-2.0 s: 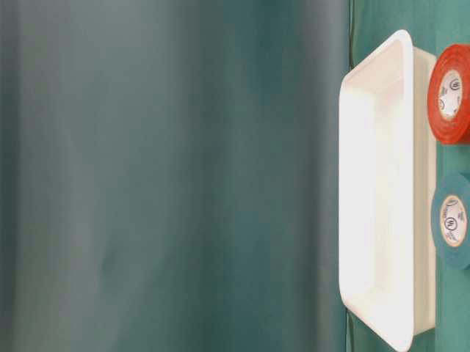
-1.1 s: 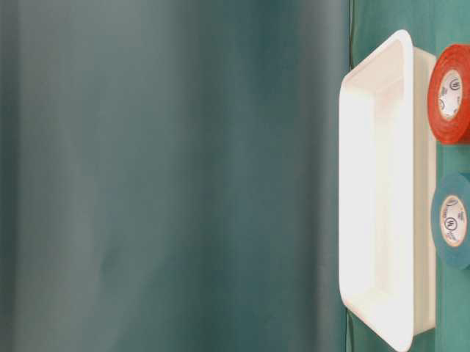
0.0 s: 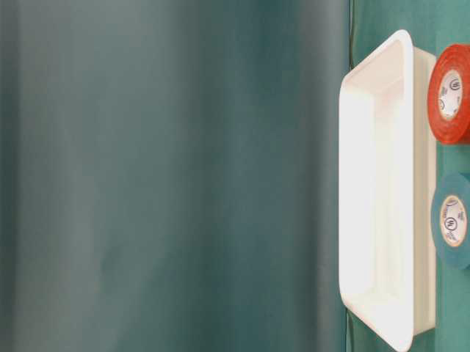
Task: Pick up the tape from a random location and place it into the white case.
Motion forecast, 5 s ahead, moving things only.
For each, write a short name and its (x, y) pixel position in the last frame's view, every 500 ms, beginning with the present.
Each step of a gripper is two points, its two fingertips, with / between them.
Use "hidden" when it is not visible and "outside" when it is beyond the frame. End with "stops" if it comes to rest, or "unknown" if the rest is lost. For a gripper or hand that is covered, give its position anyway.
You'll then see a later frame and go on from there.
black robot gripper: outside outside (106, 344)/(113, 344) (89, 237)/(107, 238) (95, 166)/(113, 173) (165, 192)/(163, 187) (208, 217)/(201, 208) (213, 223)/(207, 215) (218, 221)/(212, 213) (292, 221)/(285, 214) (382, 223)/(374, 216)

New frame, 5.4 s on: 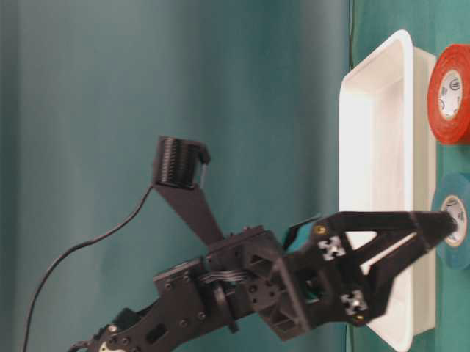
teal tape roll: (455, 221) (455, 221) (455, 221) (455, 226) (454, 234) (453, 238) (454, 240) (415, 242) (312, 247) (210, 252) (168, 254)
black robot gripper: (455, 224)/(446, 218) (469, 221)/(466, 217) (469, 220)/(469, 216) (469, 225)/(469, 220) (469, 233)/(468, 228) (469, 237)/(467, 233) (469, 238)/(467, 234) (430, 241)/(427, 236) (325, 246)/(322, 243) (221, 252)/(218, 249) (178, 255)/(174, 252)

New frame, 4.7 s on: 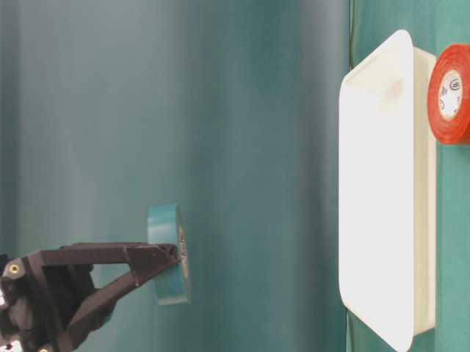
teal tape roll: (169, 254) (167, 254) (166, 254) (168, 251) (169, 250) (169, 254) (168, 236) (168, 220) (218, 214) (279, 210) (339, 206)
black robot gripper: (180, 254)/(176, 252) (177, 255)/(173, 252) (176, 255)/(173, 252) (179, 250)/(176, 248) (180, 248)/(176, 245) (179, 251)/(176, 248) (179, 232)/(175, 230) (179, 215)/(175, 213) (231, 208)/(227, 207) (295, 202)/(290, 202) (359, 197)/(353, 198)

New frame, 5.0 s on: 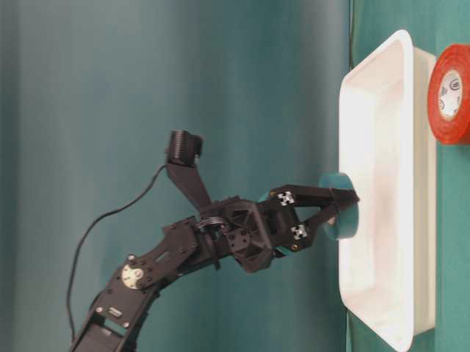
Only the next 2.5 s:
teal tape roll: (339, 206) (364, 206) (386, 204) (390, 203) stops
black robot gripper: (358, 197)/(352, 198) (378, 198)/(371, 198) (379, 197)/(370, 196) (350, 202)/(341, 200) (312, 208)/(305, 205) (275, 214)/(269, 210)

